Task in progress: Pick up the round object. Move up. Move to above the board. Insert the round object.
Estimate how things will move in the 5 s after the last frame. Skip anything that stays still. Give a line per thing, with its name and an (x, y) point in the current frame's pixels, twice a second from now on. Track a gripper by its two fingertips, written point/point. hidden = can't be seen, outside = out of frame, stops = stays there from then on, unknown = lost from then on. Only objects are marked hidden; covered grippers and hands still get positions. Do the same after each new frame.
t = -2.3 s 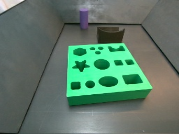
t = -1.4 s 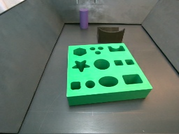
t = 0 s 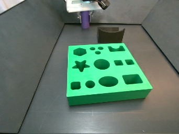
purple cylinder: (85, 18) (85, 18) (85, 18) (85, 14) (85, 6) hidden hidden hidden hidden hidden hidden
gripper: (89, 22)/(83, 23) (88, 22)/(82, 23) (88, 22)/(82, 23) (88, 17)/(82, 18) (88, 6)/(82, 7) outside outside outside outside outside outside

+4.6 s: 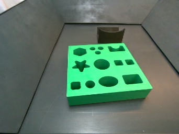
purple cylinder: hidden hidden hidden hidden (95, 2) (100, 12) (102, 21) (100, 28) (100, 33) (102, 41) (103, 49)
gripper: outside outside outside outside outside (108, 19)/(93, 19) (109, 29)/(95, 29) (108, 37)/(94, 37) (107, 41)/(94, 41) (109, 49)/(97, 49) (110, 57)/(98, 57)

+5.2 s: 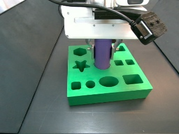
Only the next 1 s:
purple cylinder: (103, 51) (101, 54) (98, 59)
green shape-sorting board: (106, 73) (104, 73) (101, 75)
gripper: (109, 58)/(97, 58) (107, 60)/(96, 60) (105, 64)/(93, 63)

